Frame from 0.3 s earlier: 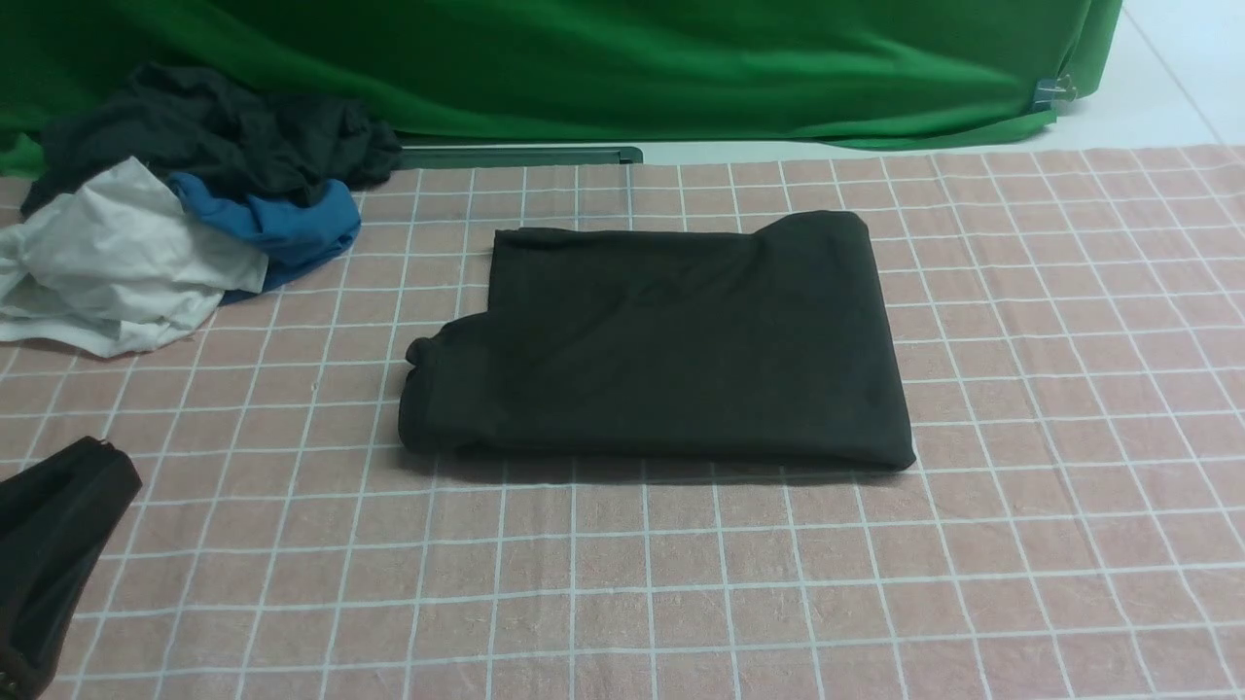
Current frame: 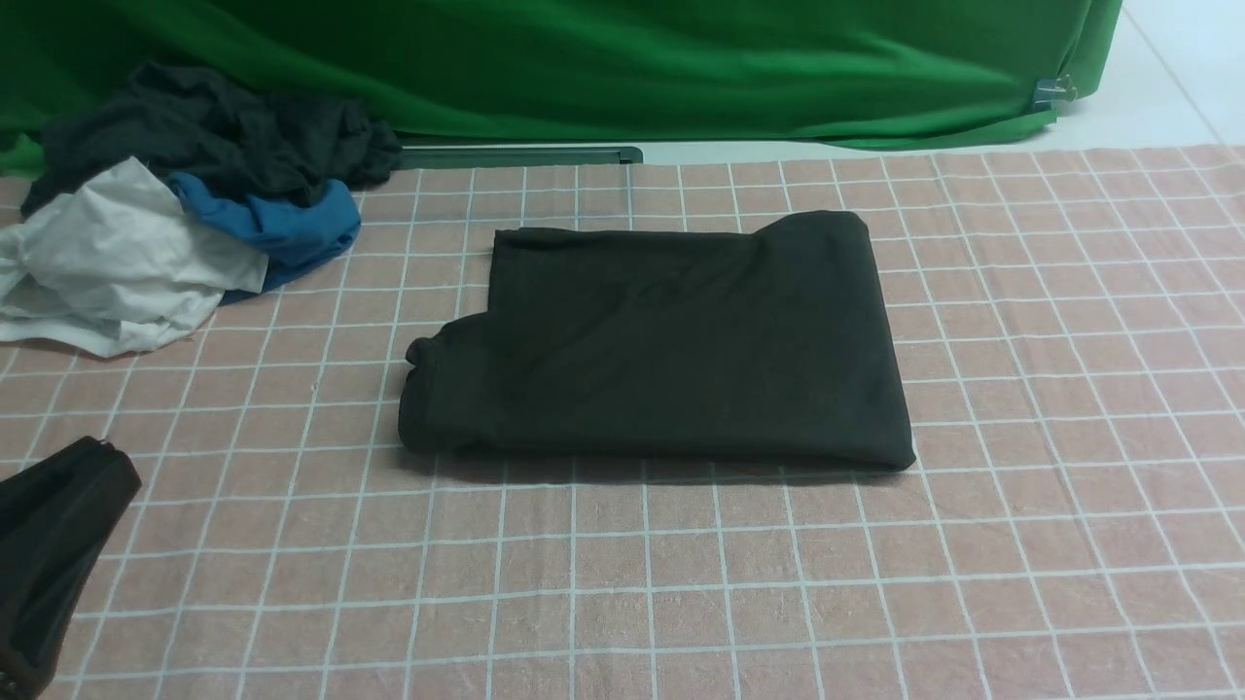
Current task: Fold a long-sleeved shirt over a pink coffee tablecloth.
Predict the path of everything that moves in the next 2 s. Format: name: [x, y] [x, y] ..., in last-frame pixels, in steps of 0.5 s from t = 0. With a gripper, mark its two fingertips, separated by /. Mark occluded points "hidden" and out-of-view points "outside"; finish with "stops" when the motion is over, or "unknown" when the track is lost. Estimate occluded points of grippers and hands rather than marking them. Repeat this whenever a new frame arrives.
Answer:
robot's left gripper: [103, 467]/[108, 469] [32, 534]/[37, 535] [83, 595]/[88, 596] stops

